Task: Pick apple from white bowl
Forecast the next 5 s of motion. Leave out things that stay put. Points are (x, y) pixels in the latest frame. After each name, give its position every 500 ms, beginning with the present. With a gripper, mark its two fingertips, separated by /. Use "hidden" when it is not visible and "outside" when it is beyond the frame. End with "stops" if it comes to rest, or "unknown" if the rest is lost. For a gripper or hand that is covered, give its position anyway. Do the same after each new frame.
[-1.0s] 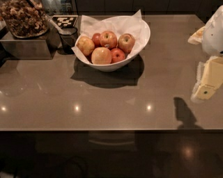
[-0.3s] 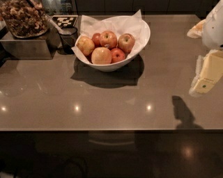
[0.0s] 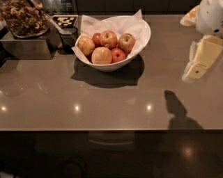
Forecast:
robot gripper: (187, 79)/(182, 23) (183, 65)/(178, 8) (180, 60)/(177, 7) (177, 57)/(176, 9) (174, 50)/(174, 5) (166, 44)/(168, 2) (152, 41)/(151, 1) (145, 37)/(145, 3) (139, 33)/(139, 5) (131, 36)/(130, 5) (125, 38)/(123, 9)

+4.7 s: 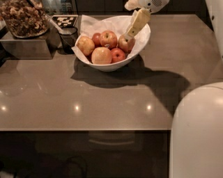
robot gripper: (127, 37)/(126, 7) (125, 39)/(122, 10) (125, 42)/(122, 15) (127, 46)/(124, 20) (127, 48)/(124, 22) (126, 49)/(123, 25) (125, 51)/(121, 27) (124, 53)/(121, 29) (124, 54)/(121, 31) (125, 56)/(122, 33) (125, 56)/(124, 34)

